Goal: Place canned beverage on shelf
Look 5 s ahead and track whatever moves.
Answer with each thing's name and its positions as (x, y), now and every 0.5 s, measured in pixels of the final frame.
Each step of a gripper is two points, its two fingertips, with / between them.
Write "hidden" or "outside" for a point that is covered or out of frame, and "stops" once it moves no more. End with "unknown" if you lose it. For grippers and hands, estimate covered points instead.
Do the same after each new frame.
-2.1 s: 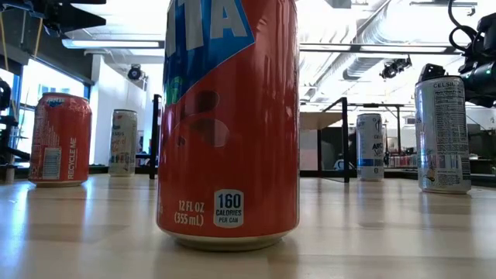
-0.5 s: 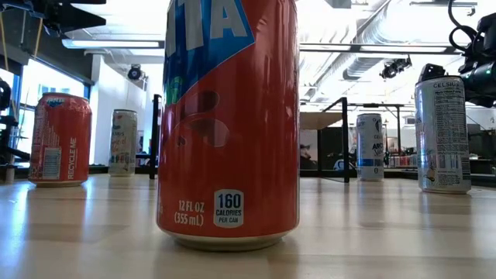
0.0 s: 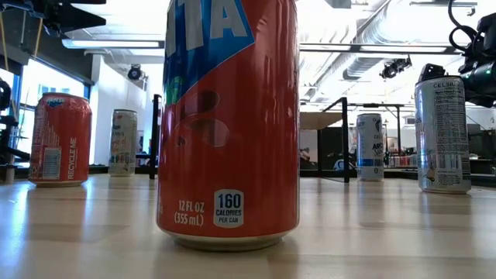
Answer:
robot's left gripper: (107, 21)/(106, 2) (107, 21)/(106, 2) (107, 21)/(106, 2) (107, 21)/(107, 3) (108, 9)/outside outside (161, 2)/outside (173, 25)/outside (204, 26)/(212, 2) (173, 49)/(181, 44) (126, 79)/(140, 79)

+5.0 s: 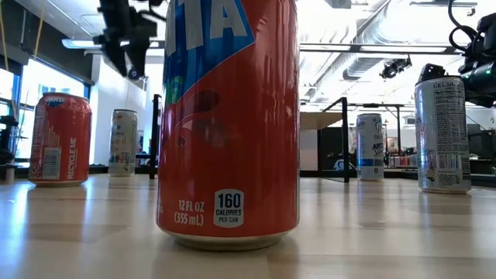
slim white beverage can: (122, 143) (122, 143) (122, 143) (122, 143) (121, 143) (126, 122) (148, 69) (162, 37) hidden hidden hidden
robot's left gripper: (126, 79)/(140, 79) (121, 106)/(134, 110) (122, 116)/(137, 119) (113, 128)/(130, 129) (116, 134)/(128, 136) (112, 119)/(123, 119) (137, 60)/(149, 56) (164, 47)/(177, 39) (187, 76)/(199, 69) (192, 57)/(204, 50) (191, 62)/(204, 55)

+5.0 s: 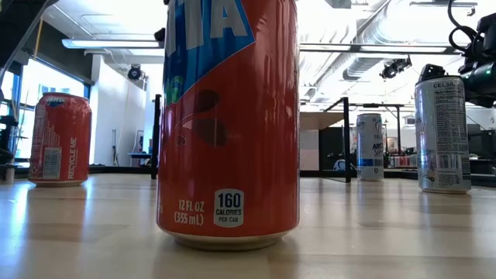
robot's left gripper: (191, 60)/(204, 53) (185, 75)/(199, 69) (183, 76)/(197, 70) (182, 76)/(196, 71) (179, 82)/(193, 77) (177, 77)/(191, 71) (176, 80)/(189, 74) (177, 78)/(190, 73) stops

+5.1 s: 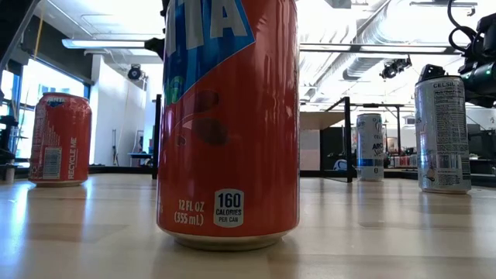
robot's left gripper: (173, 77)/(194, 72) (174, 76)/(197, 70) (163, 65)/(189, 63) (163, 69)/(189, 67) (173, 67)/(199, 65) (177, 70)/(203, 69) (188, 70)/(203, 69) (184, 74)/(196, 73) (181, 73)/(202, 70) (189, 69)/(214, 67) (196, 79)/(221, 78)

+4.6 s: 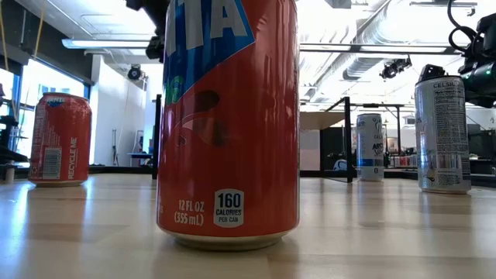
robot's left gripper: (192, 72)/(216, 71) (195, 79)/(220, 78) (197, 80)/(217, 80) (198, 80)/(214, 80) (193, 79)/(219, 77) (195, 75)/(221, 72) (203, 82)/(227, 81) (207, 81)/(223, 82) (202, 80)/(217, 81) (197, 83)/(212, 83) (195, 85)/(209, 85)

